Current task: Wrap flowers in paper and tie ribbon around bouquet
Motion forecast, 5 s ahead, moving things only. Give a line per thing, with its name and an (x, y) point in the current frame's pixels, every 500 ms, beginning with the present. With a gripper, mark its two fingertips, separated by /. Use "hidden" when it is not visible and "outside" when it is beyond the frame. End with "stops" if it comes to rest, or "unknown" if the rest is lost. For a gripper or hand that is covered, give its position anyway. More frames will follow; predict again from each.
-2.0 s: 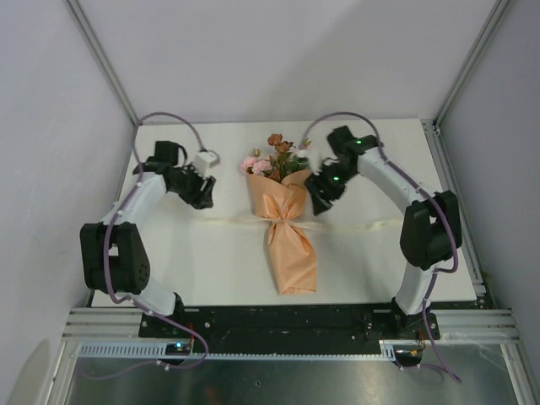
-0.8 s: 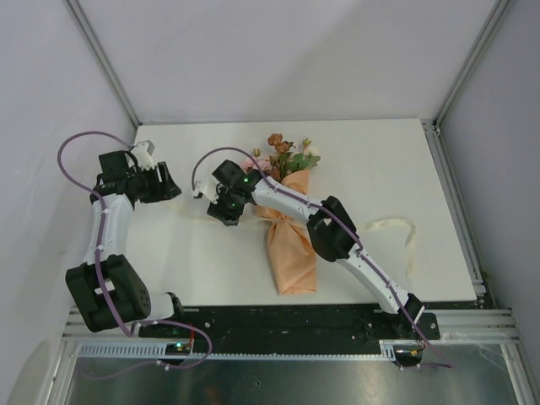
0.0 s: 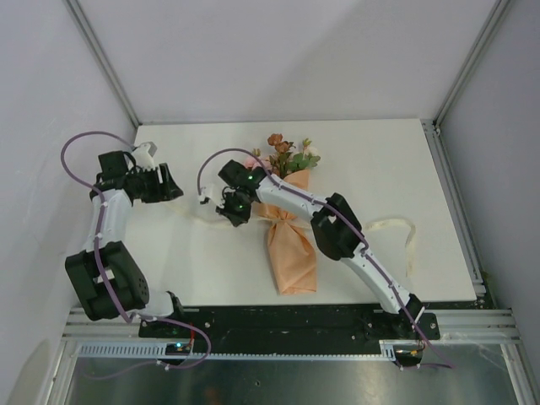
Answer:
cream ribbon: (309, 226) (310, 226) (310, 225) (313, 225) (316, 226) (319, 227) (313, 223) (290, 213) (267, 203) (255, 204) (252, 214)
robot's left gripper: (166, 194)/(182, 192) (181, 196)/(193, 210) (214, 199)/(218, 216) (225, 209)/(225, 210) (244, 213)/(244, 213) (259, 217)/(259, 217) (262, 214)/(262, 214) (260, 218)/(260, 218) (260, 219)/(260, 219) (261, 223)/(261, 223) (261, 225)/(261, 225)
robot's right gripper: (236, 225)/(236, 225) (229, 209)/(229, 209) (234, 214)/(234, 214) (234, 206)/(234, 206) (278, 189)/(286, 180) (387, 219)/(405, 216) (405, 240)/(418, 240) (371, 178)/(371, 178) (268, 153)/(268, 153) (206, 154)/(207, 152) (250, 176)/(258, 166)

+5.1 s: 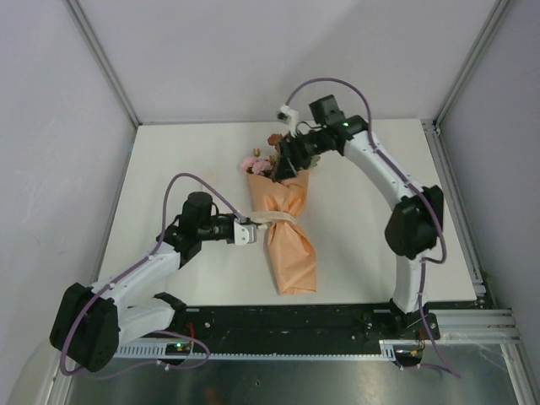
robot's left gripper: (262, 225)/(262, 225) (263, 218)/(263, 218) (262, 216)/(262, 216) (211, 180)/(224, 195) (186, 196)/(201, 194) (191, 194)/(205, 191) (198, 187)/(205, 186) (173, 189)/(173, 189) (164, 199)/(174, 196) (184, 191)/(200, 186) (183, 195)/(189, 193)
robot's right gripper: (272, 182)/(279, 173) (268, 219)/(274, 213) (259, 220)/(261, 218) (265, 219)/(265, 219) (270, 218)/(270, 218) (273, 216)/(273, 216) (274, 216)/(274, 216) (281, 213)/(281, 213) stops

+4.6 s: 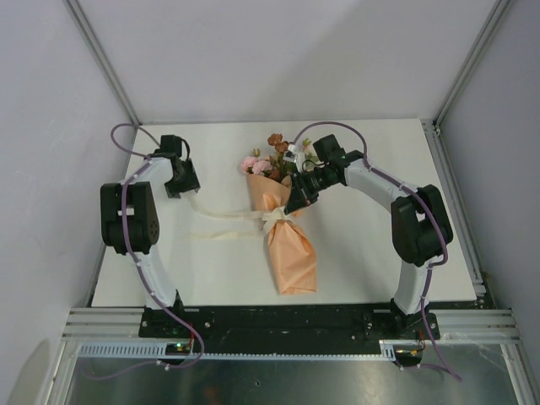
cream ribbon: (248, 218) (248, 218) (246, 219) (248, 221) (263, 220) (273, 223) (277, 229) (280, 232) stops
robot's left gripper: (181, 196)/(196, 191) (185, 193)/(186, 193) (167, 207)/(167, 207) (159, 218)/(159, 218) (232, 220)/(232, 220) (345, 212)/(345, 212) (352, 200)/(354, 221) (247, 151)/(266, 169) (233, 193)/(248, 202) (237, 219)/(250, 236) (252, 232)/(257, 253)
robot's right gripper: (285, 212)/(285, 212) (284, 212)/(284, 212) (287, 211)/(287, 211) (292, 209)/(292, 209) (295, 205)/(295, 205) (297, 198)/(297, 198) (299, 198)/(299, 198) (291, 203)/(291, 203) (265, 235)/(265, 235) (261, 241)/(264, 238) (284, 231)/(288, 226)

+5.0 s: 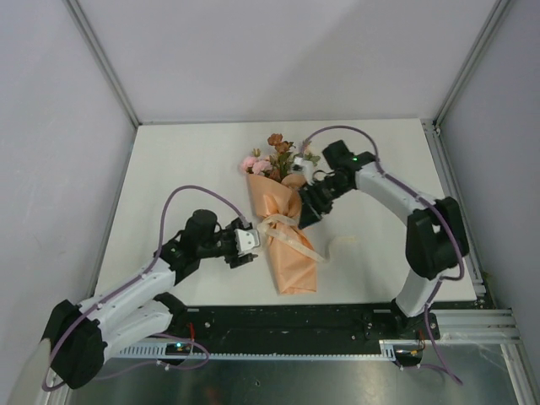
cream ribbon: (280, 233) (280, 233) (280, 233) (280, 233) (280, 233) (282, 231) (284, 223) stops
robot's left gripper: (253, 233)/(257, 254) (251, 230)/(255, 254) (253, 234)/(253, 257) (255, 238)/(254, 255) (256, 237)/(254, 255) (251, 234)/(250, 251) (247, 233)/(247, 249) (245, 206)/(250, 225) (251, 204)/(258, 212) (249, 196)/(254, 197) (251, 199)/(255, 200)
robot's right gripper: (298, 228)/(303, 222) (331, 259)/(334, 244) (332, 257)/(332, 256) (339, 233)/(341, 226) (334, 251)/(335, 233) (340, 228)/(340, 228) (366, 219)/(366, 219) (367, 228)/(374, 217) (309, 195)/(311, 190) (271, 215)/(272, 210) (277, 218)/(278, 215)

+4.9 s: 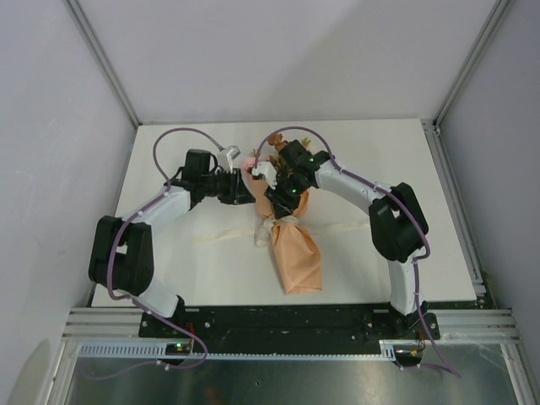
robot's left gripper: (251, 199)/(255, 200) (259, 198)/(261, 198) (274, 206)/(275, 206) (279, 217)/(281, 217) (279, 220)/(284, 222) (281, 221)/(286, 223) (283, 224)/(285, 225) (285, 222)/(285, 222) (284, 222)/(288, 225) (286, 225)/(288, 226) (285, 221)/(285, 221)
robot's right gripper: (277, 218)/(278, 214) (280, 216)/(280, 216) (283, 218)/(283, 218) (284, 219)/(284, 219) (282, 218)/(282, 218) (282, 219)/(282, 219) (283, 222)/(283, 222) (287, 226)/(287, 226) stops

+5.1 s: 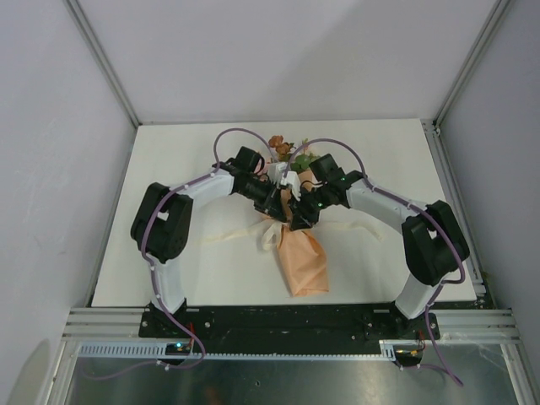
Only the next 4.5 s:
robot's left gripper: (286, 220)/(286, 220) (288, 219)/(288, 219) (288, 220)/(288, 220) (286, 222)/(286, 222) (285, 224)/(285, 224) (284, 224)/(284, 224) (281, 222)/(281, 222) (264, 219)/(264, 219) (253, 219)/(253, 219) (238, 216)/(238, 216)
robot's right gripper: (290, 229)/(291, 223) (278, 243)/(277, 223) (269, 252)/(259, 228) (278, 256)/(262, 238) (272, 250)/(261, 240) (268, 246)/(268, 246) (278, 231)/(278, 231) (286, 226)/(286, 226) (295, 223)/(295, 223) (306, 226)/(306, 226)

